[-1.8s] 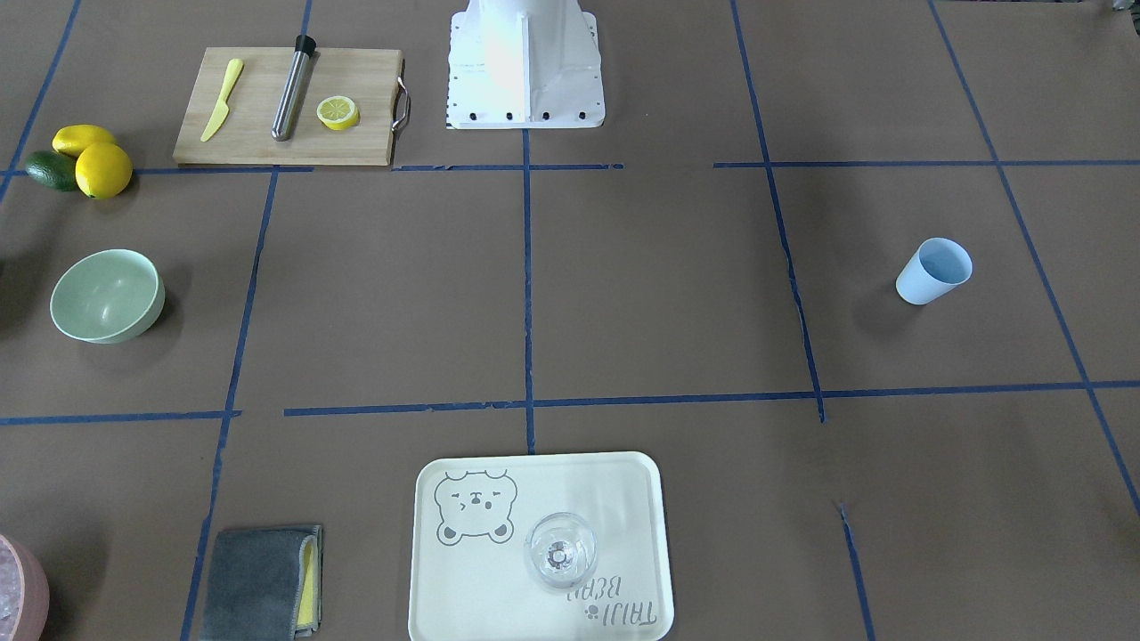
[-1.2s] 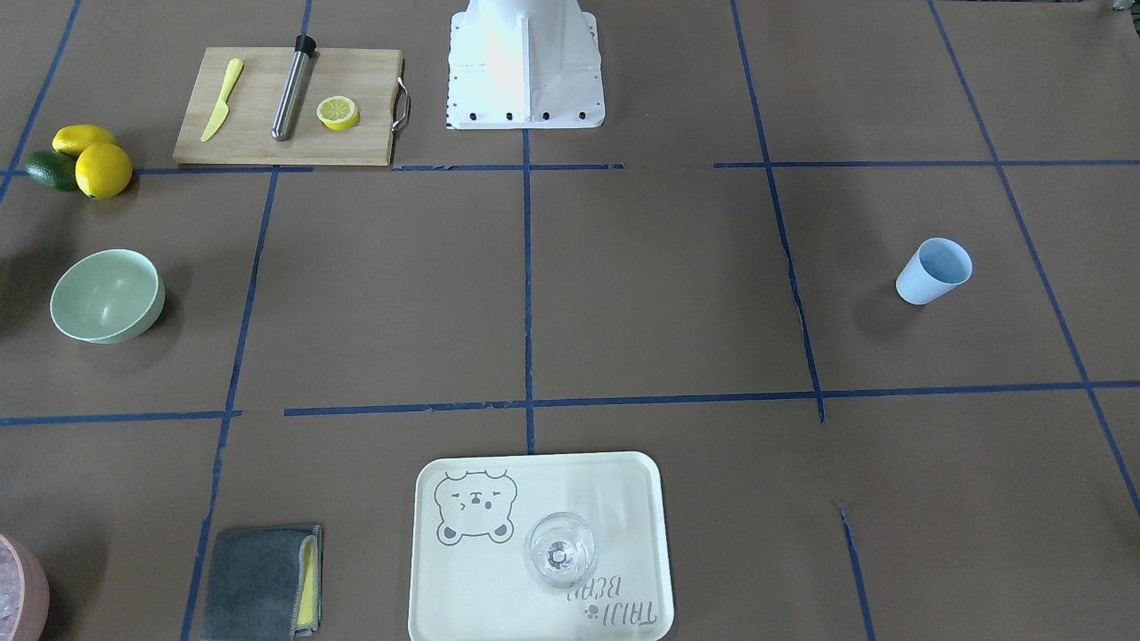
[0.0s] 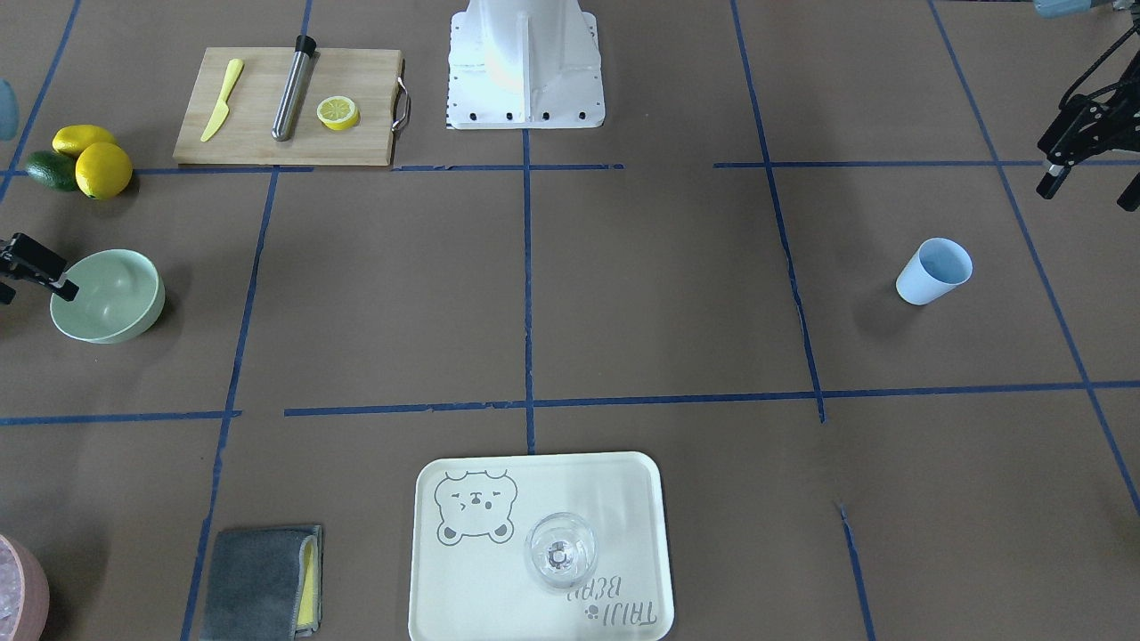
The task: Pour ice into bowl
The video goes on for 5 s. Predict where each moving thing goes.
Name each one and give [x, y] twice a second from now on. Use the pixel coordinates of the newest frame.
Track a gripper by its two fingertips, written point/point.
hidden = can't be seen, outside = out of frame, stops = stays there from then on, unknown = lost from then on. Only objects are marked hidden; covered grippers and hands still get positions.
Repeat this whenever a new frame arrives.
green bowl: [109, 296] [114, 295] [119, 294] [139, 282] [217, 294] [297, 284] [378, 271] [459, 257] [483, 252] [493, 248] [507, 245]
robot's left gripper: [1122, 206]/[1047, 195] [1074, 214]/[1002, 204] [1067, 216]/[995, 206] [1060, 210]/[990, 199] [1012, 203]/[949, 193] [976, 210]/[918, 205] [954, 219]/[899, 219] [964, 229]/[909, 232] [953, 252]/[898, 256] [949, 267]/[894, 273] [960, 273]/[905, 280]
robot's right gripper: [72, 296]/[13, 299] [96, 293]/[40, 295] [84, 300]/[75, 300] [105, 291]/[103, 291] [183, 300]/[181, 300] [295, 282]/[293, 282] [391, 268]/[388, 267] [440, 255]/[437, 255] [454, 251]/[452, 251] [461, 249]/[458, 249] [464, 247]/[462, 247]

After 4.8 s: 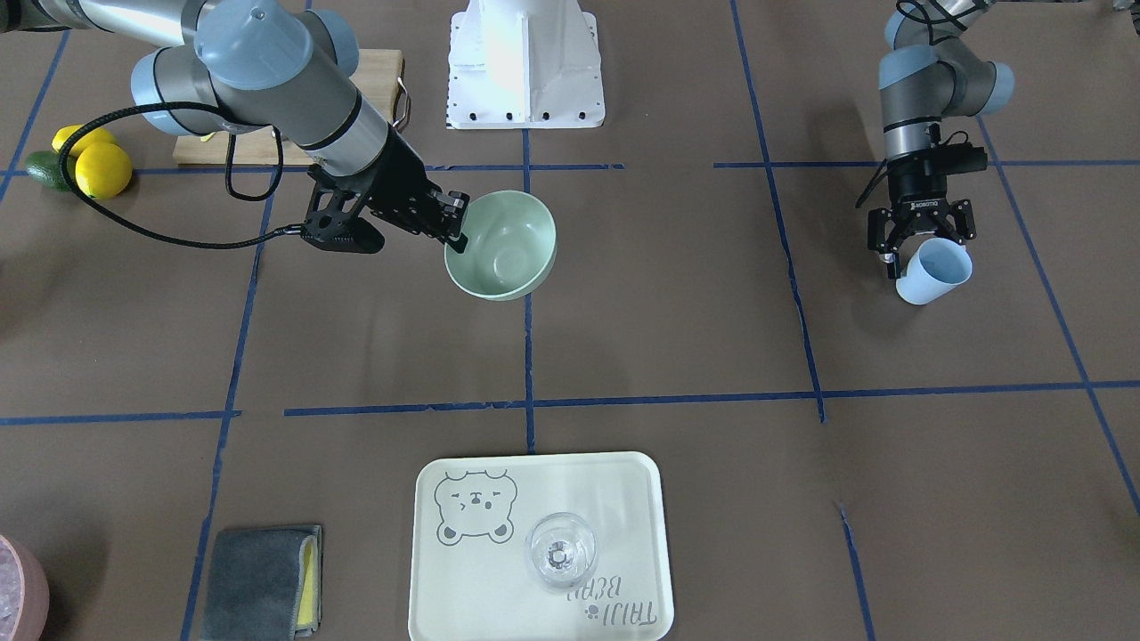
green bowl: [501, 246] [521, 243] [541, 241] [613, 261] [645, 277] stops
light blue cup: [933, 271] [945, 274] [958, 277] [966, 273] [960, 264] [920, 260] [863, 258] [814, 250] [765, 242] [755, 239] [753, 239]
clear ice cubes: hidden hidden hidden hidden [951, 269] [918, 268] [873, 267] hidden hidden hidden hidden
robot's left gripper: [953, 272]/[898, 278] [965, 278]/[912, 286] [972, 292]/[926, 298] [1004, 289]/[949, 292] [987, 281]/[930, 281] [975, 281]/[915, 283] [888, 270]/[832, 275] [808, 255]/[759, 266] [784, 248]/[750, 267] [762, 243]/[747, 265] [754, 241]/[751, 264]
robot's right gripper: [463, 248]/[460, 247] [468, 245]/[466, 245] [488, 243]/[486, 242] [578, 260]/[576, 259] [605, 275]/[603, 275] [620, 268]/[589, 264] [559, 248]/[498, 242] [505, 255]/[443, 249] stops

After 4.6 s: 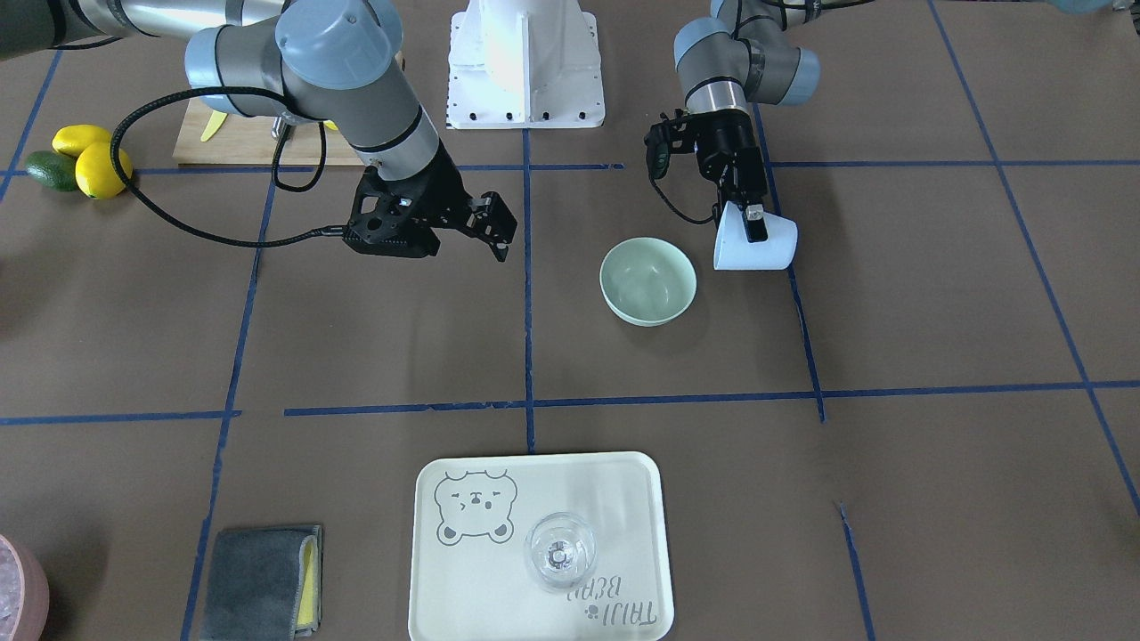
light blue cup: [753, 239] [753, 239] [753, 238] [753, 237] [743, 229] [733, 221] [763, 230] [811, 244] [891, 250] [960, 255] [971, 255]
robot's left gripper: [760, 243]/[748, 265] [754, 241]/[751, 264] [754, 242]/[753, 264] [753, 239]/[754, 261] [749, 233]/[749, 257] [732, 224]/[729, 247] [721, 242]/[715, 253] [821, 263]/[796, 263] [944, 278]/[894, 269] [997, 280]/[934, 274] [999, 280]/[935, 278]
robot's right gripper: [502, 257]/[439, 252] [500, 257]/[438, 252] [500, 257]/[437, 252] [500, 257]/[438, 252] [500, 257]/[438, 251] [501, 256]/[439, 251] [503, 253]/[441, 249] [532, 239]/[470, 237] [562, 232]/[501, 231] [598, 238]/[538, 238] [630, 262]/[570, 260]

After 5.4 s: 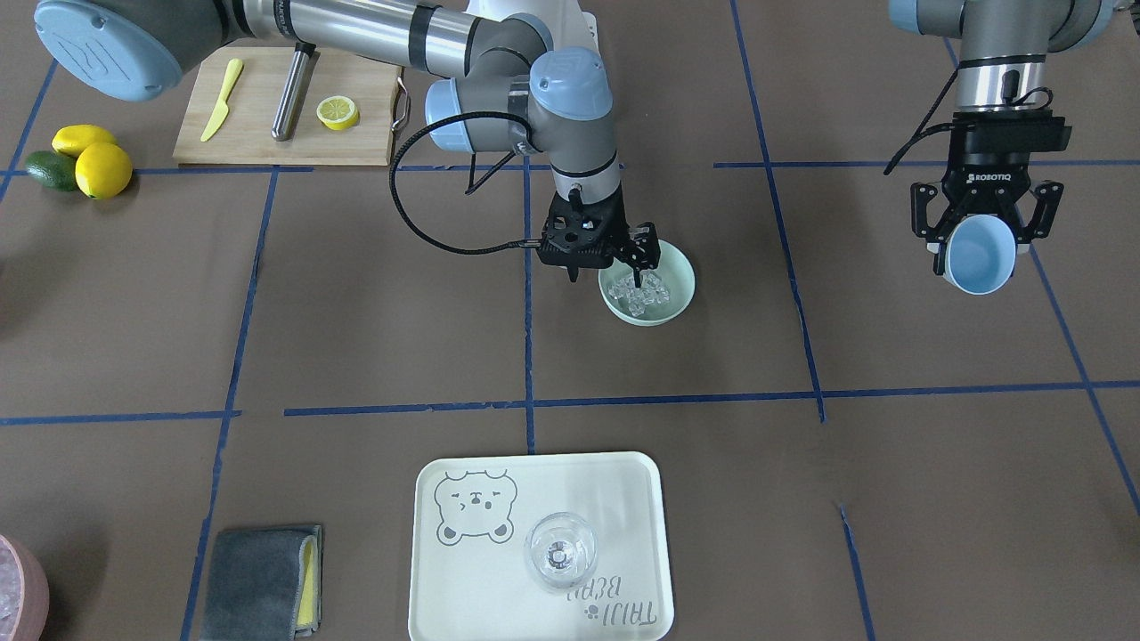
green bowl: [647, 281] [653, 281] [660, 280] [613, 271] [534, 259] [481, 254] [428, 248] [411, 248] [398, 249] [353, 248] [264, 263]
light blue cup: [980, 255] [968, 258] [955, 262] [947, 263] [944, 263] stops
clear ice cubes: [639, 292] [647, 295] [654, 298] [609, 291] [533, 279] [482, 274] [431, 269] [416, 269] [403, 269] [360, 267] [276, 280]
robot's left gripper: [1004, 275]/[943, 274] [1012, 287]/[954, 284] [997, 289]/[943, 286] [958, 279]/[911, 280] [975, 279]/[931, 281] [978, 281]/[937, 283] [966, 281]/[926, 284] [973, 272]/[915, 274] [989, 254]/[925, 256] [1002, 248]/[931, 246] [1077, 246]/[990, 242]
robot's right gripper: [636, 284]/[577, 278] [626, 293]/[594, 290] [617, 288]/[614, 288] [585, 274]/[582, 273] [475, 262]/[472, 262] [405, 254]/[401, 254] [379, 253]/[376, 253] [370, 256]/[367, 256] [357, 256]/[354, 256] [291, 253]/[288, 252] [190, 262]/[187, 262]

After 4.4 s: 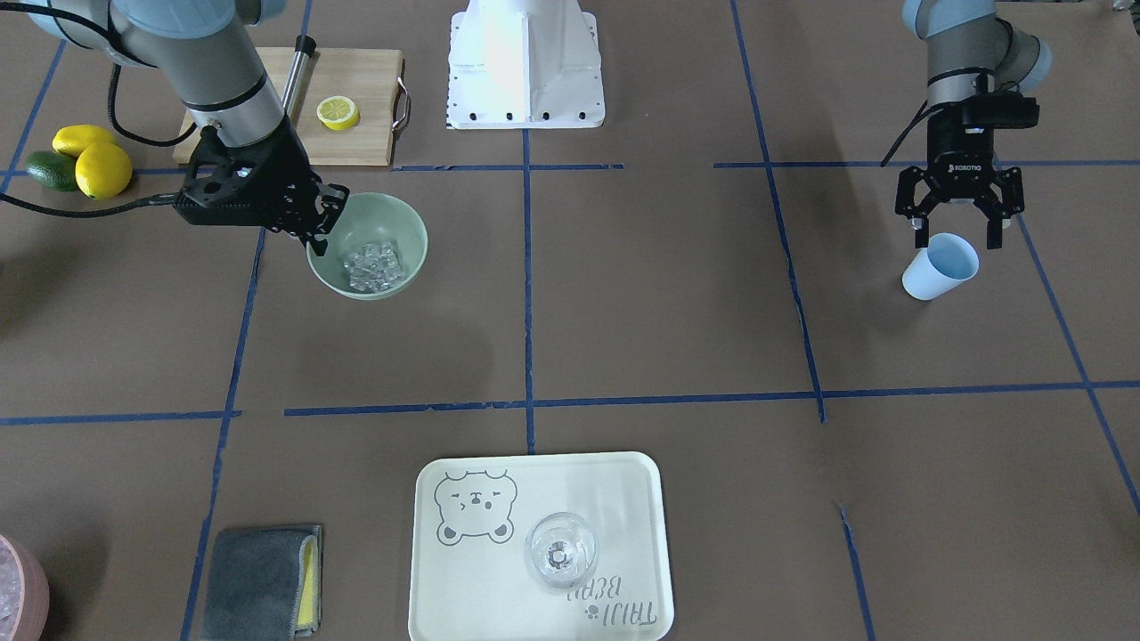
green bowl: [367, 246] [279, 261] [190, 275] [118, 287] [99, 288] stops
clear ice cubes: [374, 265] [290, 278] [205, 290] [136, 299] [117, 299] stops
robot's left gripper: [996, 247]/[927, 247] [1064, 248]/[979, 244] outside/[1051, 230] outside/[1099, 227] outside/[1130, 230] outside outside outside outside stops
robot's right gripper: [306, 252]/[302, 252] [208, 260]/[206, 260] [114, 277]/[110, 277] [78, 294]/[72, 294] [43, 295]/outside outside outside outside outside outside outside

